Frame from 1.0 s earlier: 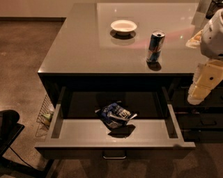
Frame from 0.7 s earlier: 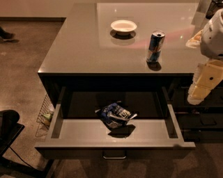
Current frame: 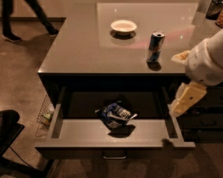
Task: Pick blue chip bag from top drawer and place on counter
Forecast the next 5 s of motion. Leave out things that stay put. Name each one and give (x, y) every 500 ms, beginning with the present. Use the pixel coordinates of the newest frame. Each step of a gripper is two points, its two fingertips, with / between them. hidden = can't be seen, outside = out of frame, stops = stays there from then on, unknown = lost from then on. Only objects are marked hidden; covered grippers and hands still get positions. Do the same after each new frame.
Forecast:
blue chip bag: (115, 115) (115, 115) (115, 115) (115, 115) (115, 115) (113, 114) (111, 112) (107, 111) (101, 110) (100, 88) (99, 66)
robot gripper: (172, 58)/(174, 115) (157, 66)/(154, 119) (150, 66)/(146, 118) (135, 75)/(129, 122) (119, 83)/(112, 127) (117, 93)/(112, 125) (115, 103)/(111, 124) (110, 112)/(108, 123) (107, 112)/(107, 119) (107, 89)/(108, 96) (108, 65)/(108, 72)

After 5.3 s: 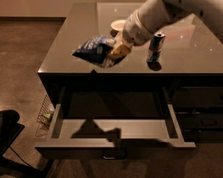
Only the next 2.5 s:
blue chip bag: (98, 51) (88, 24) (76, 11) (77, 32) (77, 38) (77, 39)
robot gripper: (108, 50)/(108, 56) (96, 23)/(97, 30) (82, 11)/(83, 17) (79, 32)/(80, 38) (78, 39)/(79, 44) (78, 40)/(79, 45)

